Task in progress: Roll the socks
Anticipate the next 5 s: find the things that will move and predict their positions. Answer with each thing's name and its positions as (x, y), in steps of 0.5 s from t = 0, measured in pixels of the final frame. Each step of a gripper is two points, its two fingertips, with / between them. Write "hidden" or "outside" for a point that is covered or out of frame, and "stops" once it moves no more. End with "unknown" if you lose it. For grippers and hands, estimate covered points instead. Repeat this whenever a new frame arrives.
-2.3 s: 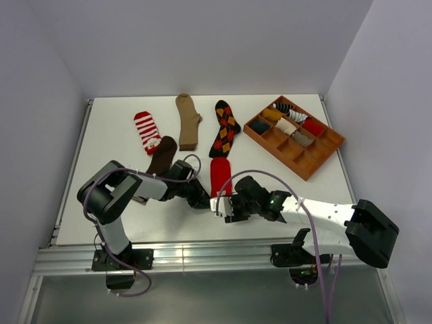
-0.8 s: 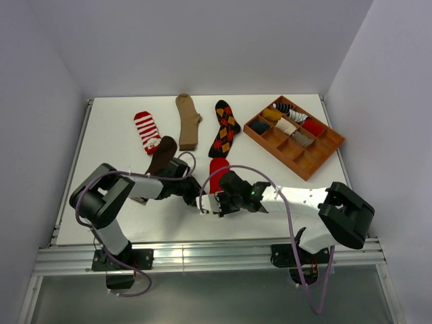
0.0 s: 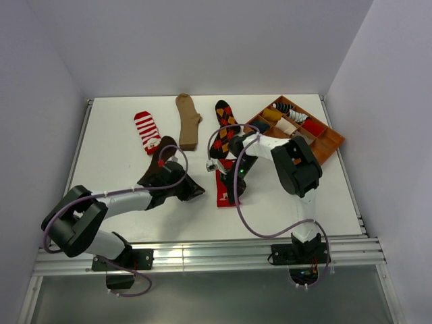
solid red sock: (227, 184) (232, 187) (232, 187) (233, 186) (234, 186) (232, 188) (228, 191) (224, 194) stops
robot's left gripper: (202, 191)/(203, 190) (217, 182)/(219, 181) (229, 194)/(232, 194) (230, 200)/(234, 200) (228, 200)/(233, 200) (231, 201)/(231, 201) (229, 205)/(229, 204) (222, 213)/(223, 212) stops
robot's right gripper: (230, 204)/(229, 203) (233, 206)/(233, 206) (233, 206)/(233, 205) (235, 204)/(235, 204) (236, 203)/(236, 203) (237, 203)/(237, 203) (238, 198)/(240, 196) (245, 191)/(248, 185) (238, 214)/(237, 200) (232, 221)/(229, 208) (228, 212)/(227, 209)

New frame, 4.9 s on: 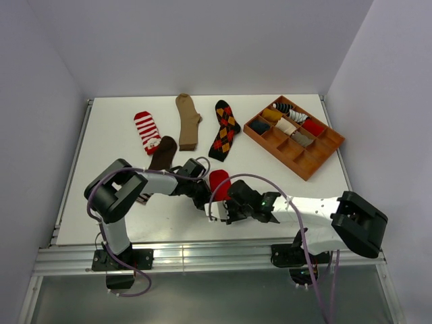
solid red sock: (221, 193) (223, 194) (226, 198) (228, 199) stops
robot's left gripper: (221, 211)/(222, 210) (214, 206)/(216, 205) (206, 196)/(208, 193) (216, 196)/(221, 194) (225, 200)/(230, 200) (222, 207)/(228, 208) (225, 210)/(229, 211) (230, 212)/(230, 212) (230, 211)/(230, 211) (226, 213)/(226, 213) (224, 214)/(224, 214)
robot's right gripper: (228, 212)/(227, 209) (228, 213)/(228, 211) (230, 214)/(230, 213) (230, 214)/(230, 213) (231, 213)/(232, 213) (232, 212)/(232, 212) (233, 212)/(233, 212) (234, 212)/(236, 212) (233, 209)/(235, 208) (237, 196)/(240, 192) (246, 193)/(248, 183)

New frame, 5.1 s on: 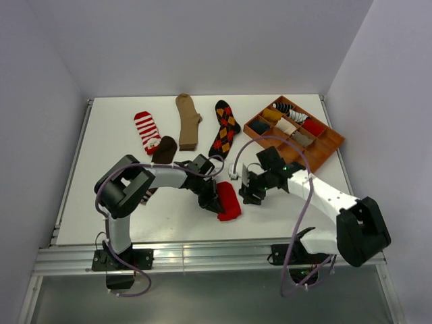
solid red sock: (228, 201) (227, 201) (228, 200) (229, 200) (232, 200) (236, 203) (238, 204) (239, 204) (241, 204) (243, 204) (245, 204)
robot's left gripper: (224, 213)/(224, 213) (224, 214)/(224, 214) (224, 214)/(224, 214) (223, 210)/(224, 210) (221, 204)/(224, 202) (220, 194)/(224, 192) (232, 200)/(236, 200) (234, 208)/(238, 209) (237, 209)/(239, 209) (240, 209)/(240, 209) (241, 210)/(241, 210)
robot's right gripper: (243, 202)/(244, 190) (235, 219)/(232, 205) (232, 219)/(230, 212) (233, 213)/(232, 210) (236, 208)/(235, 207) (240, 213)/(240, 212) (241, 213)/(241, 212) (242, 212)/(242, 212) (244, 211)/(244, 211) (245, 211)/(247, 210) (246, 211)/(249, 209)

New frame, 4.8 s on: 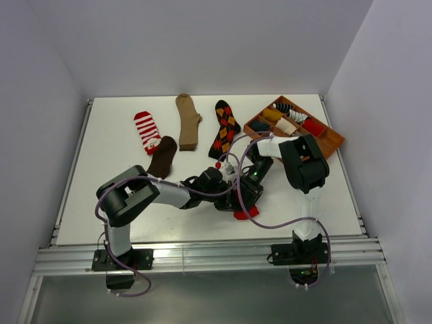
robot's left gripper: (241, 210)/(241, 210) (241, 209)/(241, 209) (238, 211)/(238, 211) (235, 212)/(235, 212) (235, 212)/(235, 212) (235, 212)/(235, 212) (235, 212)/(235, 212) (232, 208)/(233, 208) (225, 201)/(226, 201) (230, 193)/(235, 194) (241, 202)/(245, 204)
robot's right gripper: (245, 211)/(248, 209) (247, 207)/(250, 205) (252, 189)/(255, 183) (254, 210)/(255, 197) (246, 221)/(245, 206) (244, 219)/(243, 211) (244, 217)/(243, 212) (243, 214)/(243, 211) (246, 209)/(246, 207) (248, 209)/(249, 208) (249, 210)/(250, 209)

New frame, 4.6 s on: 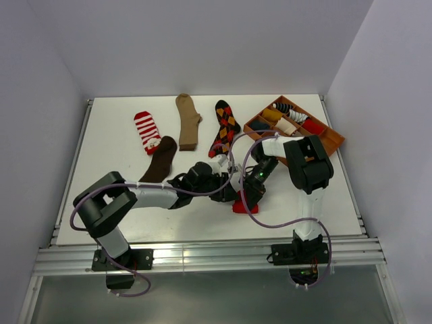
solid red sock: (246, 203) (246, 205) (247, 205) (250, 205) (254, 205) (256, 204) (256, 202) (254, 202) (248, 206) (247, 208) (246, 209)
robot's left gripper: (234, 195)/(238, 196) (242, 202)/(246, 204) (244, 204)/(246, 205) (249, 203)/(249, 203) (251, 204)/(251, 204) (255, 203)/(255, 203) (250, 203)/(250, 203) (247, 204)/(247, 204) (243, 207)/(243, 207) (242, 210)/(242, 210) (242, 210)/(242, 210)
robot's right gripper: (249, 209)/(249, 208) (249, 210)/(250, 209) (250, 210)/(250, 209) (252, 210)/(254, 208) (256, 208)/(260, 204) (260, 207)/(265, 203) (259, 195)/(263, 192) (261, 194)/(263, 192) (265, 195)/(268, 186) (255, 210)/(255, 197) (254, 218)/(251, 203)

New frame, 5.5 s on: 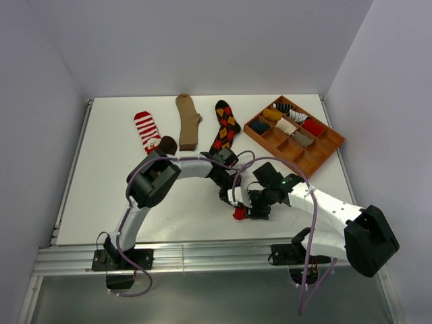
robot's left gripper: (242, 211)/(242, 211) (241, 212)/(241, 212) (240, 207)/(240, 207) (236, 200)/(240, 198) (227, 196)/(234, 195) (225, 201)/(231, 200) (237, 199)/(243, 201) (235, 206)/(241, 208) (236, 206)/(243, 208) (239, 207)/(244, 207) (243, 206)/(243, 206)
robot's right gripper: (251, 219)/(249, 206) (249, 213)/(249, 209) (249, 210)/(249, 207) (250, 208)/(250, 206) (250, 208)/(251, 206) (250, 208)/(251, 206) (250, 208)/(251, 206) (251, 208)/(252, 207) stops

